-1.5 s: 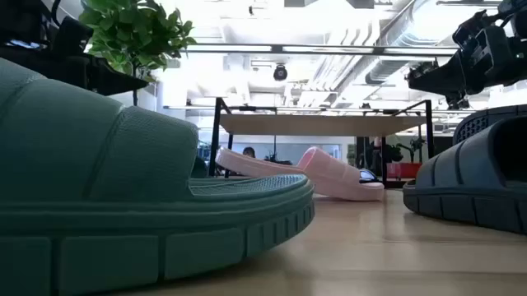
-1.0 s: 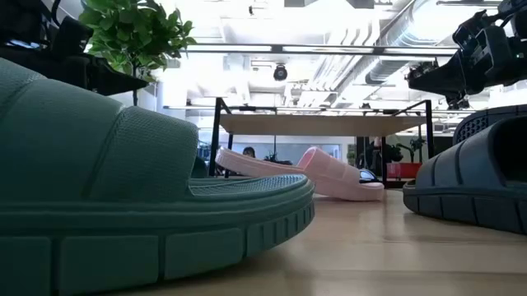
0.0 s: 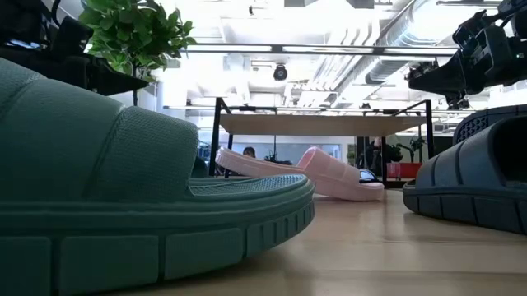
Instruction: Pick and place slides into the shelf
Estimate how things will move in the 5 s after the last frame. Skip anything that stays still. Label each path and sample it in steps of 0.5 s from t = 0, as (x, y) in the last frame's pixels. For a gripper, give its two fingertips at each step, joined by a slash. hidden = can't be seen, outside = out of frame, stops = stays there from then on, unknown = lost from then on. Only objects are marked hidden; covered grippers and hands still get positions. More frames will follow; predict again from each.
robot's left gripper: (146, 84)/(146, 84) (146, 84)/(146, 84) (146, 84)/(146, 84) (145, 55)/(145, 55) outside outside outside outside (145, 27)/(145, 27) (144, 49)/(143, 49) (150, 43)/(150, 43)
robot's right gripper: (408, 87)/(408, 87) (408, 87)/(408, 87) (408, 87)/(408, 87) (408, 87)/(408, 87) (413, 12)/(413, 13) outside outside outside (416, 16)/(416, 16) outside outside

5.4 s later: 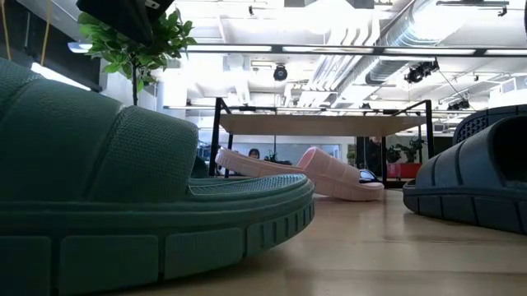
black slide sandal: (509, 145) (509, 145) (491, 91) (473, 36) (399, 17) (352, 42) (337, 79) (339, 85) (344, 82) (353, 93) (352, 93)
robot's left gripper: (150, 43)/(150, 43) (151, 43)/(150, 43) (151, 43)/(150, 43) (157, 37)/(156, 37) (154, 35)/(154, 35) (147, 34)/(146, 34) (148, 32)/(148, 32) (152, 21)/(151, 21) outside outside outside
robot's right gripper: outside outside outside outside (422, 26)/(425, 27) (356, 47)/(359, 47) (346, 87)/(349, 87) (346, 80)/(350, 81) (346, 76)/(351, 77) (353, 90)/(366, 91) (344, 90)/(362, 91)

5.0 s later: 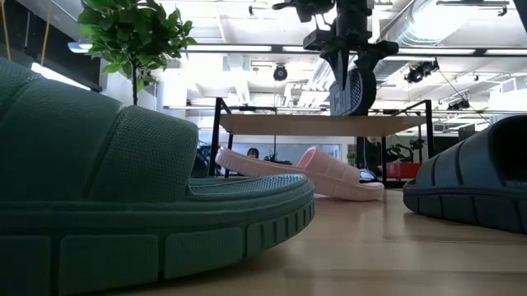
black slide sandal: (352, 93) (333, 95) (326, 98) (319, 101) stops
robot's right gripper: (344, 90)/(362, 91) (318, 73)/(334, 78) (320, 33)/(331, 39) outside outside outside outside outside/(520, 151) outside outside outside

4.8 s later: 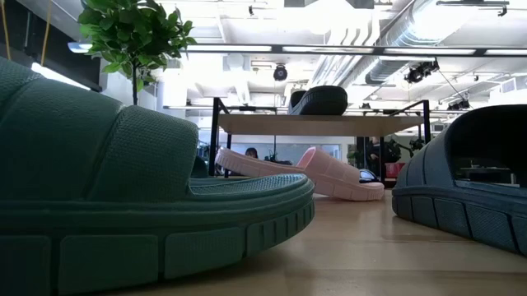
black slide sandal: (318, 101) (318, 101) (318, 101) (318, 101) (318, 101) (318, 101) (318, 101) (318, 101) (320, 101) (330, 101) (330, 101)
black slide sandal: (483, 181) (474, 175) (465, 168) (439, 103) (373, 7) (304, 8) (277, 28) (273, 61) (271, 89) (282, 97) (281, 97)
robot's right gripper: outside (507, 187)/(507, 178) (503, 180)/(504, 178) (468, 110)/(468, 110) outside (303, 10)/(303, 10) (275, 54)/(275, 54) (285, 89)/(285, 89) (290, 99)/(290, 99) (301, 100)/(301, 100) (297, 100)/(298, 100)

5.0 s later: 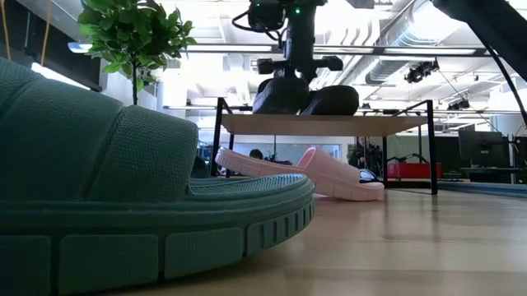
robot's right gripper: (297, 100)/(298, 100) (295, 101)/(302, 100) (293, 97)/(303, 95) (303, 43)/(313, 45) (343, 29)/(353, 33) (373, 68)/(387, 87) (359, 133)/(372, 148) (351, 157)/(363, 167) (335, 169)/(347, 179) (349, 158)/(362, 168) (352, 159)/(363, 172)

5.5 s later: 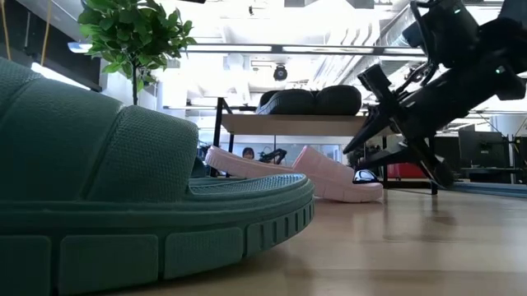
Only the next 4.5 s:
pink slide sandal: (297, 174) (297, 174) (286, 172) (272, 169) (290, 117) (308, 65) (327, 22) (352, 25) (333, 19) (291, 6)
robot's left gripper: outside outside outside outside outside outside outside outside outside outside/(221, 13)
robot's right gripper: (344, 157)/(354, 170) (340, 163)/(351, 177) (325, 164)/(334, 177) (312, 159)/(312, 159) (315, 112)/(315, 112) outside outside outside outside outside

